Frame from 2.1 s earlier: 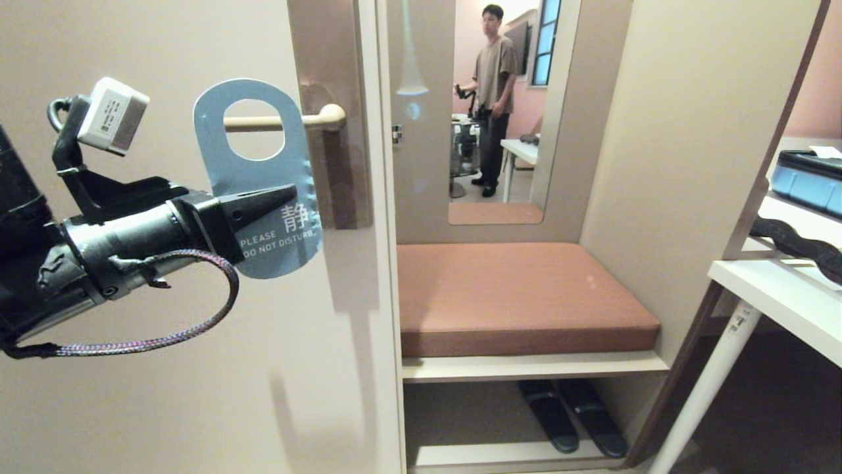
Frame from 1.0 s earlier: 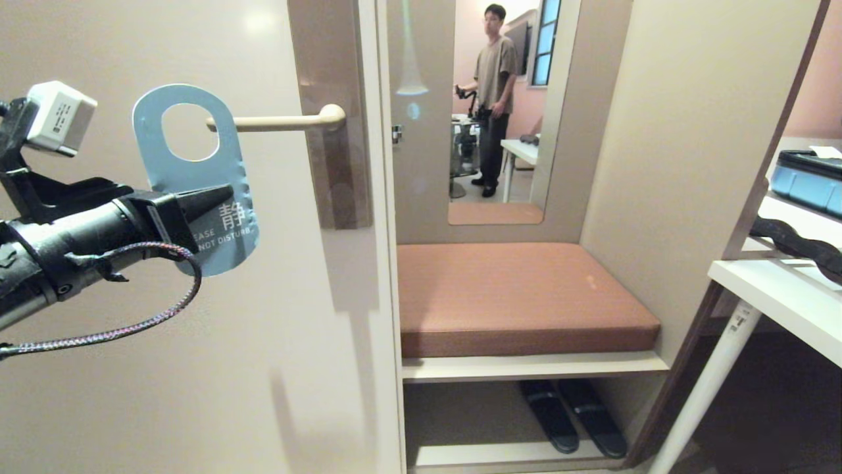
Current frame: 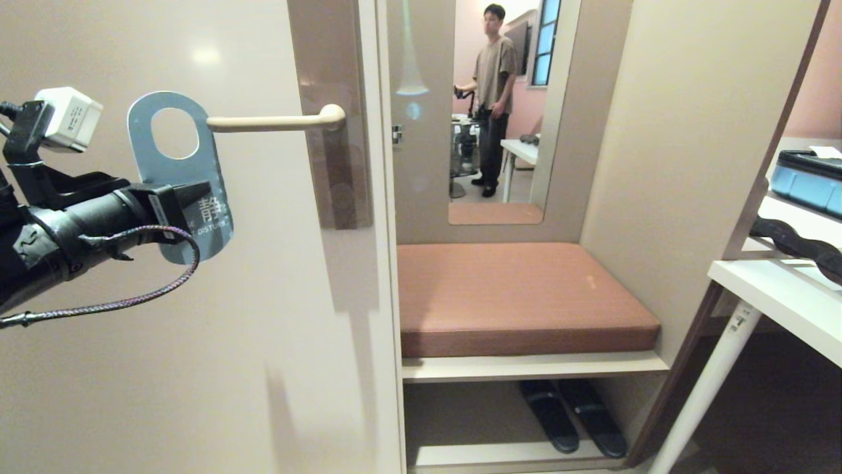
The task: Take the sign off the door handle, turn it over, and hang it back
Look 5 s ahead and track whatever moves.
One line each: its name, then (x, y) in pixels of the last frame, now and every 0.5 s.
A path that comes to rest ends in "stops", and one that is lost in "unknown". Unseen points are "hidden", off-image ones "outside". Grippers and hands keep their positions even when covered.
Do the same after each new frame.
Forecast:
two-sided door hanger sign: (182, 178) (193, 174) (209, 174) (227, 175) (242, 175) (266, 179) (283, 182) (290, 183) (304, 182) stops
robot's left gripper: (198, 196) (205, 188) (232, 188) (239, 189) (257, 191) (288, 194) (305, 198) (306, 201) (307, 203) (299, 200) (264, 199)

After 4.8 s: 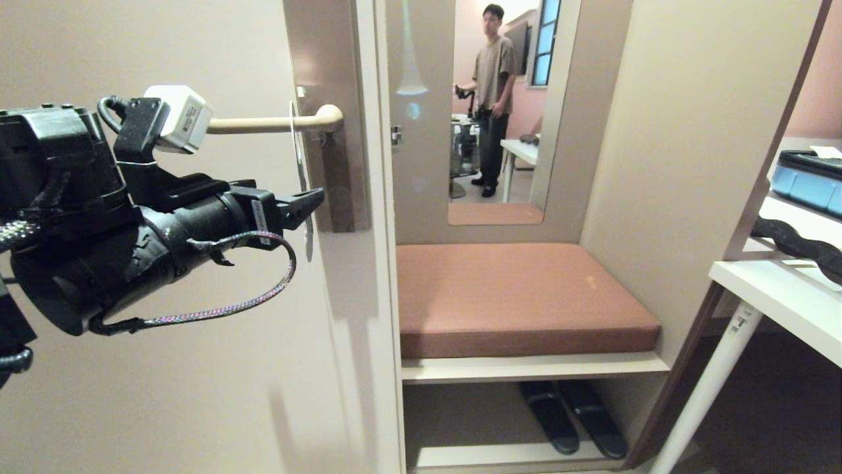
two-sided door hanger sign: (301, 183) (298, 182) (299, 182) (299, 182) (299, 182) (304, 182) (312, 182) (322, 179) (329, 179) stops
robot's left gripper: (281, 197) (248, 206) (231, 207) (215, 207) (221, 210) (279, 199) (303, 204) (311, 186) (320, 188) (331, 186) (340, 186)

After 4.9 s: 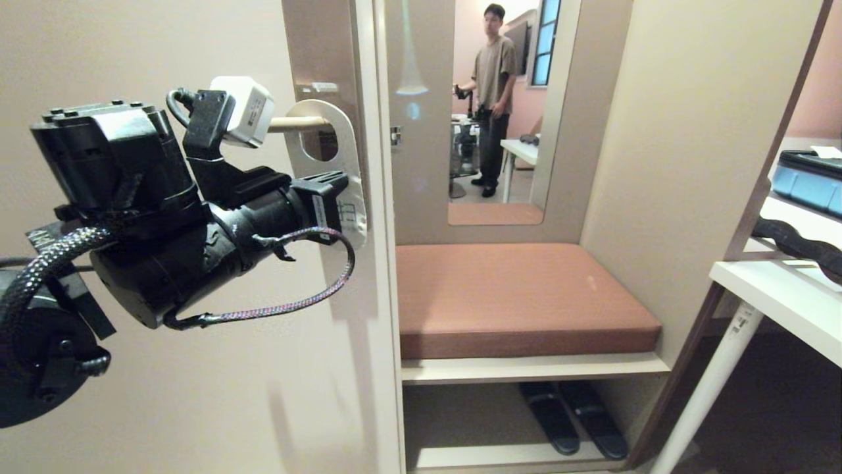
robot's left gripper: (338, 187) (345, 180) (347, 178) (334, 181) (305, 200) (245, 218) (185, 250) (134, 362) (52, 468) outside outside

